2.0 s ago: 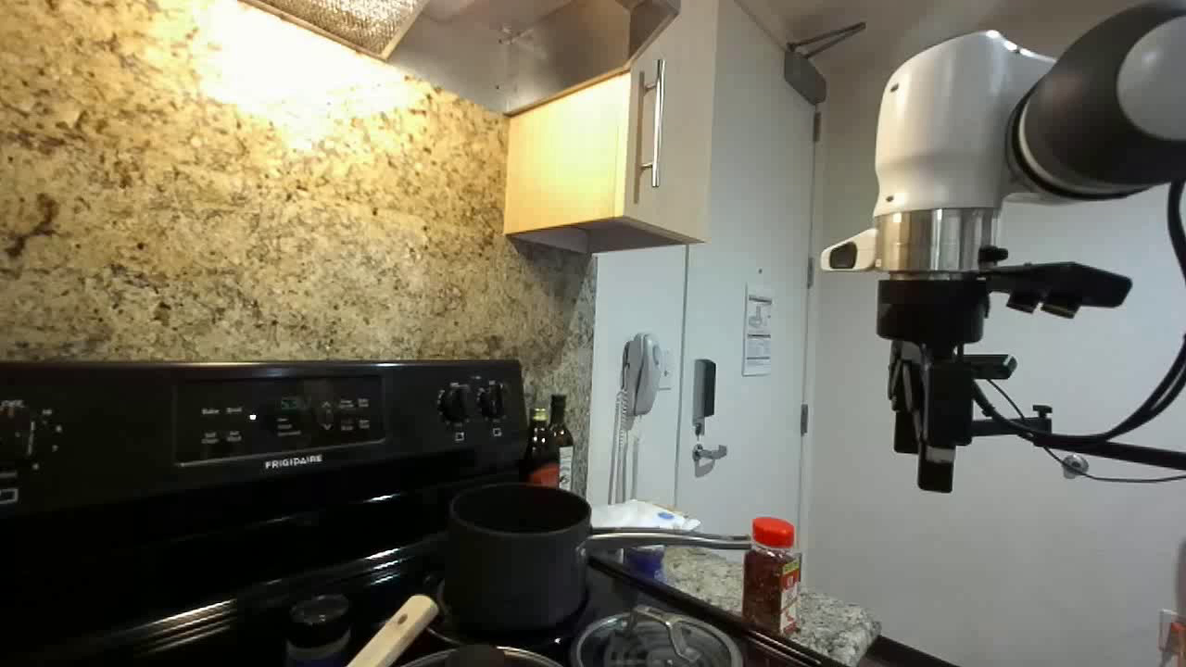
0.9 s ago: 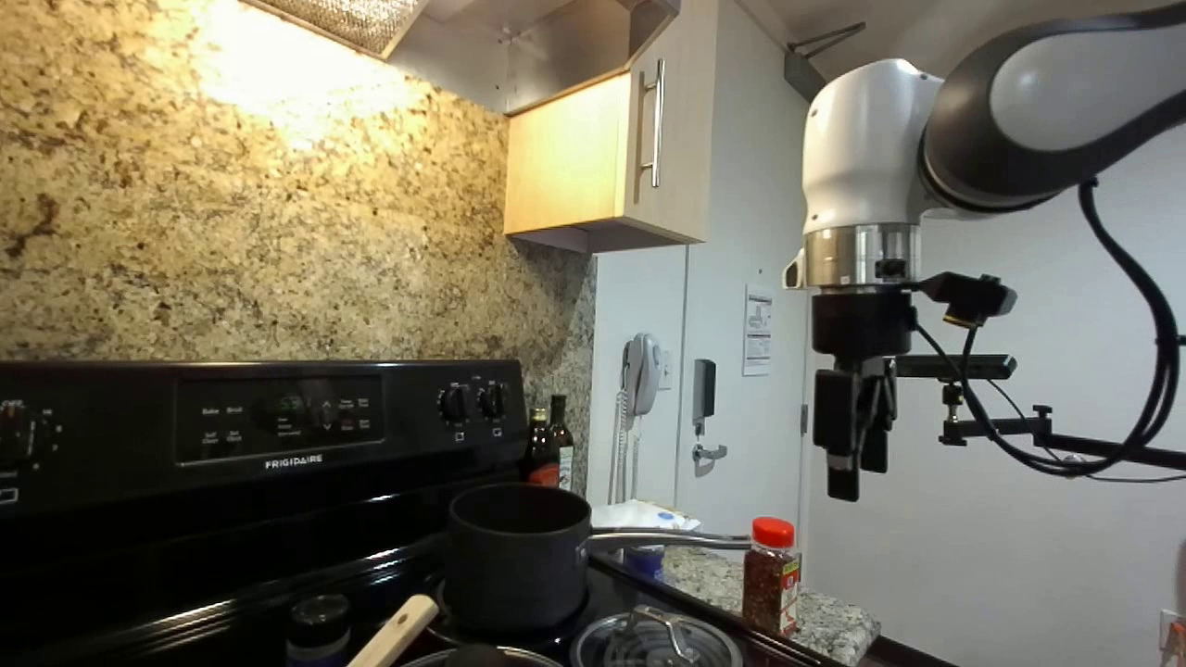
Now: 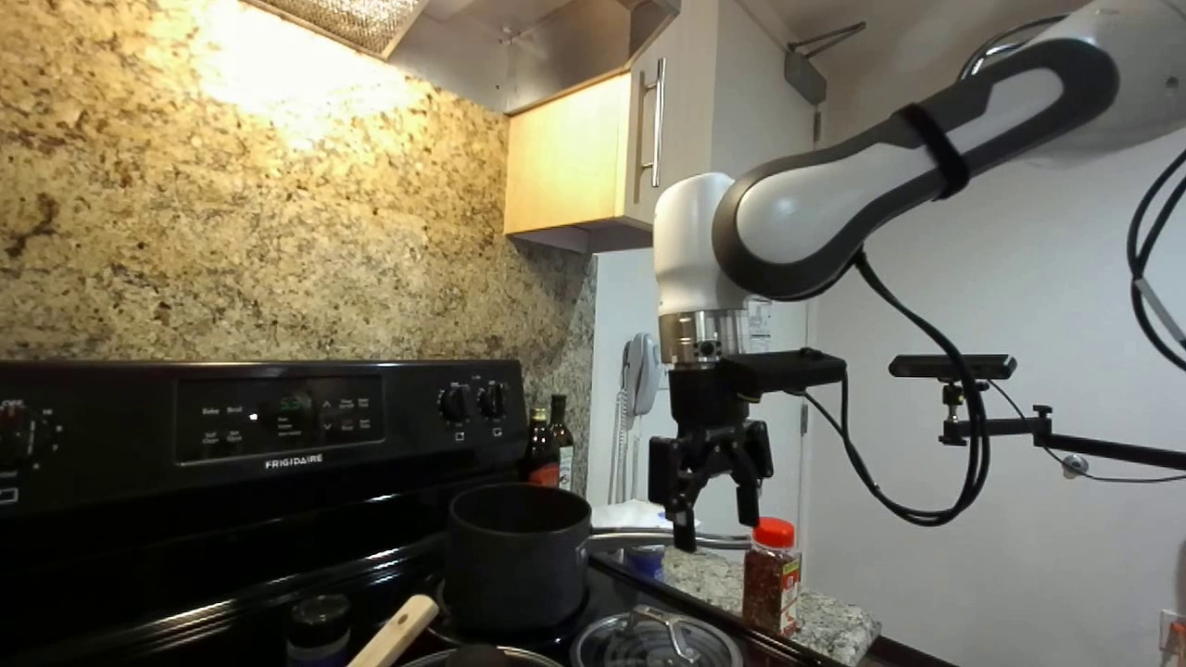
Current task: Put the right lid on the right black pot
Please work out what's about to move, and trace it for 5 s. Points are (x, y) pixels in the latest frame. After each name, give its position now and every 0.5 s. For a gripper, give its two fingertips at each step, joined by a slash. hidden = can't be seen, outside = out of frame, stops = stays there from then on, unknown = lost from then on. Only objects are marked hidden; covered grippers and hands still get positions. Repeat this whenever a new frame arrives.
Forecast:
glass pot lid with metal handle: (656, 648) (656, 648) (656, 648) (656, 648) (657, 648) (660, 648) (667, 648) (710, 645) (743, 633) (715, 587) (651, 527)
gripper: (748, 525)/(688, 548) (716, 557)/(654, 582) (713, 593)/(654, 629) (696, 615)/(636, 650) (690, 609)/(635, 633) (669, 621)/(645, 632) (666, 625)/(652, 632) (712, 620)/(699, 628) (746, 607)/(735, 617) (720, 526)/(710, 535) (653, 412)/(642, 419)

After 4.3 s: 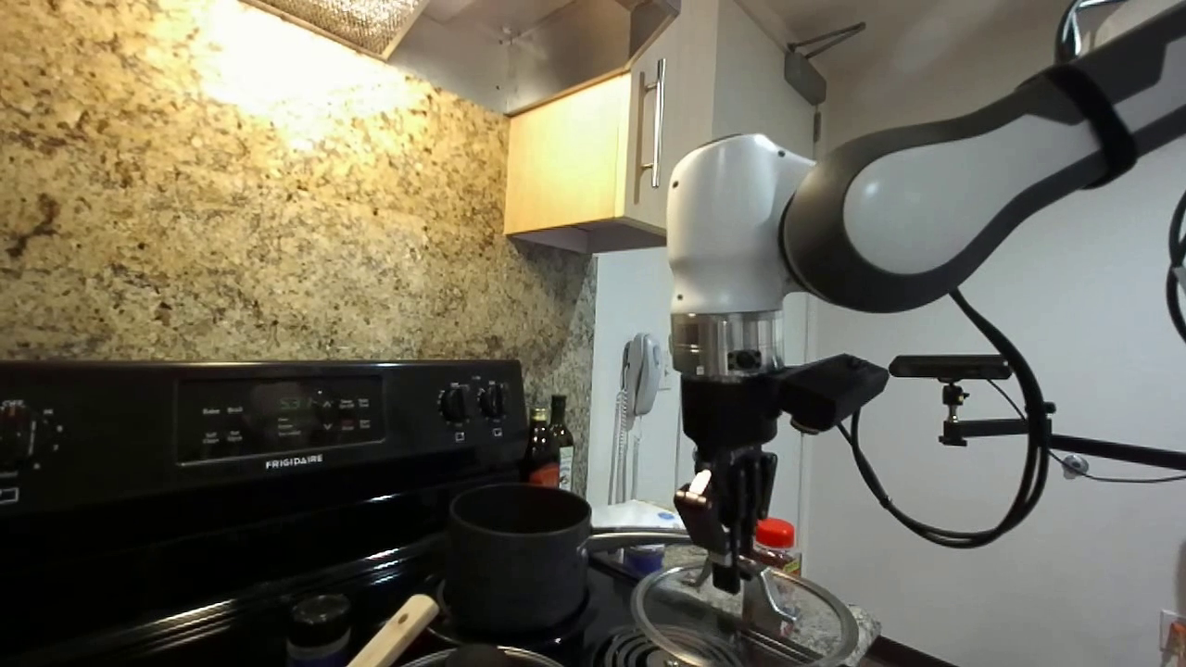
glass pot lid with metal handle: (745, 615) (681, 555) (617, 495) (557, 440) (550, 457) (531, 467) (509, 481) (510, 478) (523, 480) (523, 489) (523, 498)
gripper: (738, 575)/(728, 585) (689, 456)/(679, 463) (606, 393)/(594, 399) (563, 411)/(552, 417) (558, 428)/(546, 434) (541, 442)/(528, 446) (519, 459)/(507, 464) (517, 458)/(505, 462) (531, 461)/(519, 465) (529, 470)/(516, 474) (533, 478)/(521, 482)

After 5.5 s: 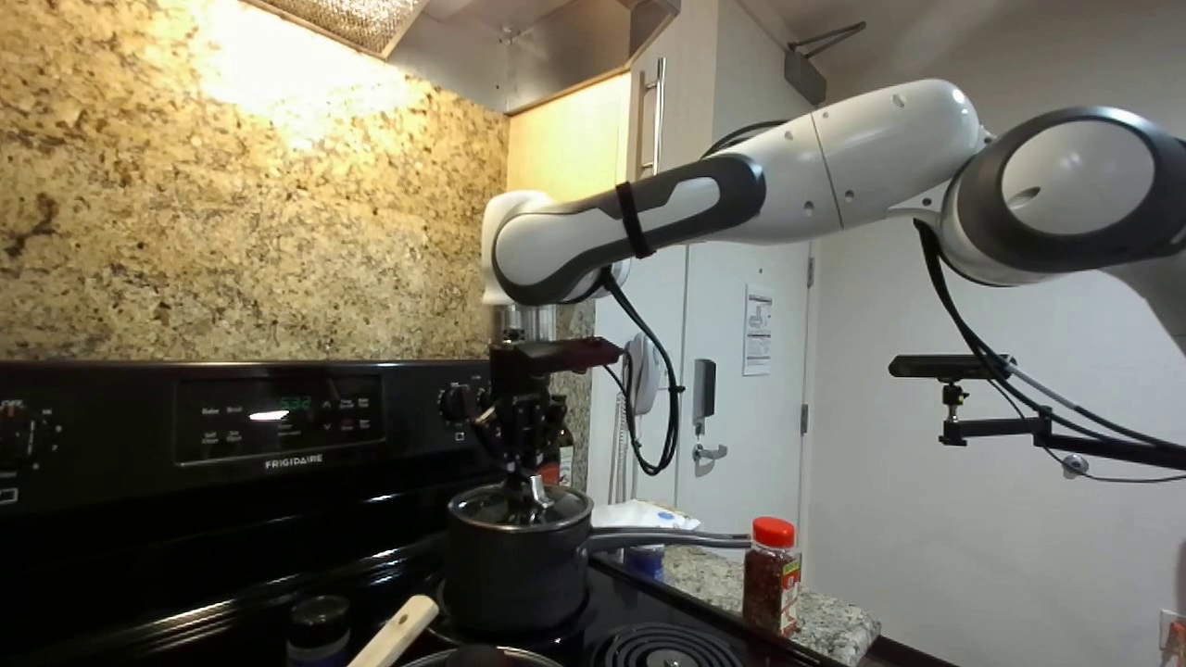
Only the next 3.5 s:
gripper: (529, 484)/(517, 488) (527, 485)/(515, 489) (537, 484)/(518, 491) (565, 461)/(520, 476) (586, 411)/(530, 427) (680, 416)/(634, 438) (748, 418)/(709, 441) (754, 439)/(712, 454)

